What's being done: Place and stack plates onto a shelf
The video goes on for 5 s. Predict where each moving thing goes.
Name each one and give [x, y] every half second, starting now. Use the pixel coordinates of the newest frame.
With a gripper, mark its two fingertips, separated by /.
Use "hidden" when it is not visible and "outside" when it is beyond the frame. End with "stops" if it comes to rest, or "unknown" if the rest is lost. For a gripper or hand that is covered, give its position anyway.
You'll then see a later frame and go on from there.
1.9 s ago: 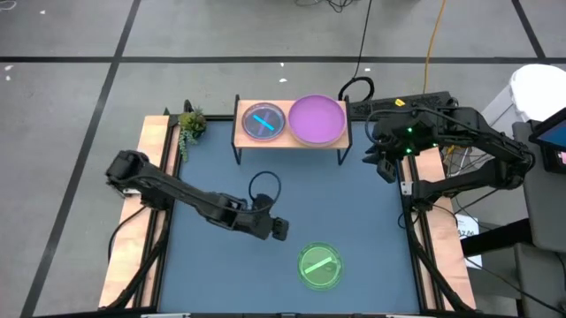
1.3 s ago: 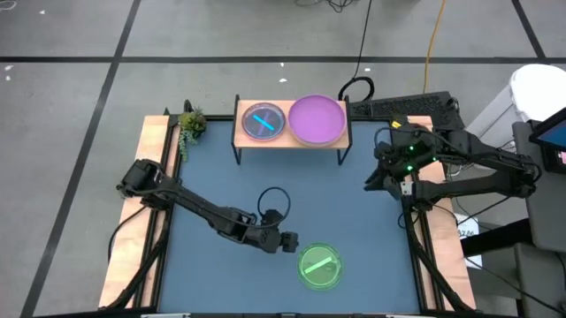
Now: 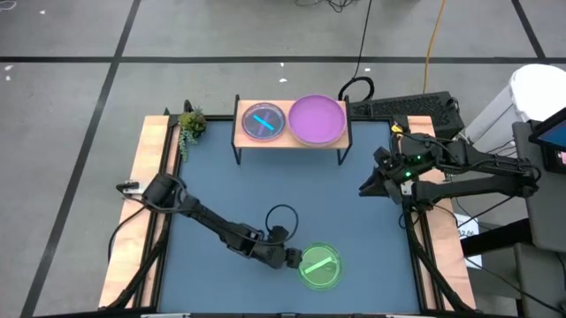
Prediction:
robot's right gripper: [359, 194]/[359, 191] [359, 194]/[358, 190] [359, 194]/[358, 190] [358, 192]/[357, 188] [358, 192]/[357, 188] [359, 194]/[359, 190] [356, 228]/[357, 226] [350, 251]/[352, 249] [341, 255]/[343, 253] [341, 258]/[343, 255] [338, 259]/[339, 258]

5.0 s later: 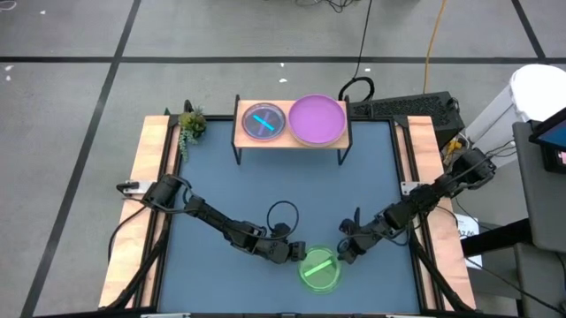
translucent green plate: [319, 269] [323, 272] [325, 275] [324, 274] [323, 273] [323, 273] [323, 272] [325, 272] [333, 271] [333, 252] [318, 204]
robot's left gripper: [300, 256]/[306, 256] [302, 257]/[308, 257] [305, 261]/[311, 261] [303, 262]/[307, 262] [298, 261]/[303, 261] [297, 262]/[305, 265] [302, 264]/[305, 265] [304, 264]/[304, 264] [313, 265]/[313, 265] [316, 246]/[316, 246] [295, 198]/[295, 198]
robot's right gripper: [338, 259]/[339, 258] [340, 257]/[340, 257] [340, 259]/[340, 259] [339, 258]/[339, 258] [338, 256]/[338, 256] [338, 256]/[338, 256] [336, 255]/[336, 255] [337, 252]/[338, 251] [342, 238]/[347, 233] [348, 220]/[351, 216] [350, 216]/[353, 212]

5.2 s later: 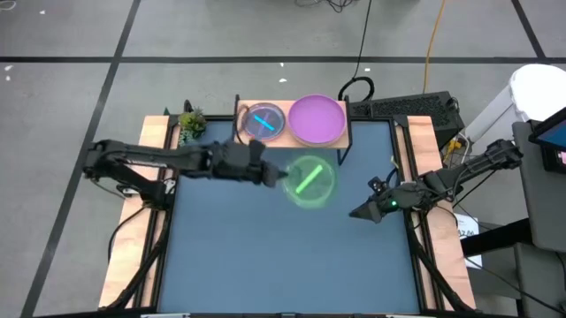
translucent green plate: [310, 181] [299, 153] [288, 126] [275, 98] [255, 73] [253, 76] [255, 88] [257, 100] [259, 112] [261, 117] [262, 118]
robot's left gripper: [288, 177]/[288, 177] [277, 141]/[277, 141] [271, 125]/[271, 125] [256, 101]/[256, 101] [235, 73]/[235, 73] [228, 77]/[228, 77] [233, 92]/[233, 92] [239, 105]/[240, 105] [239, 110]/[240, 110] stops
robot's right gripper: [350, 215]/[351, 213] [345, 200]/[345, 200] [342, 190]/[342, 190] [334, 182]/[334, 182] stops

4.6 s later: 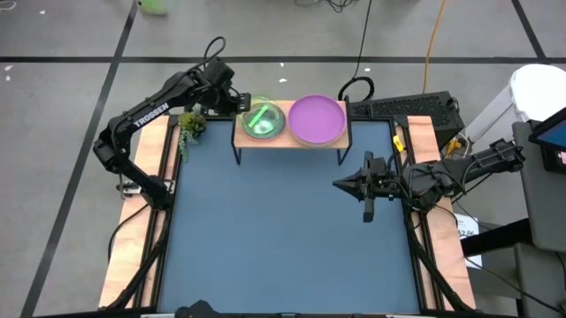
robot's left gripper: [240, 112]/[240, 112] [239, 112]/[241, 112] [242, 115]/[244, 115] [244, 127]/[244, 127] [241, 156]/[241, 157] [255, 175]/[255, 176] [256, 184]/[256, 184] [221, 174]/[221, 174] [220, 182]/[220, 182] [232, 189]/[232, 189] [232, 184]/[232, 185]
robot's right gripper: [333, 181]/[333, 181] [333, 181]/[333, 181] [333, 181]/[333, 181] [333, 181]/[333, 181] [336, 192]/[336, 192] [342, 197]/[342, 197] [341, 194]/[341, 194] [341, 191]/[341, 191] [340, 186]/[340, 186] [340, 174]/[340, 174] [334, 181]/[334, 181]

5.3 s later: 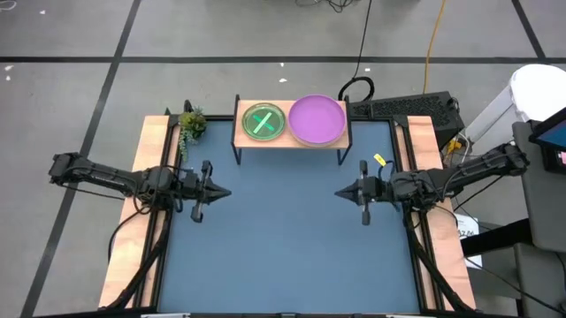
robot's left gripper: [231, 194]/[231, 194] [232, 197]/[232, 197] [232, 199]/[232, 199] [229, 200]/[229, 200] [224, 197]/[224, 197] [226, 200]/[226, 200] [220, 198]/[220, 198] stops
robot's right gripper: [334, 191]/[334, 191] [343, 195]/[343, 195] [344, 204]/[344, 204] [343, 200]/[343, 200] [343, 200]/[343, 200] [343, 201]/[343, 201] [346, 196]/[346, 196] [351, 198]/[351, 198] stops

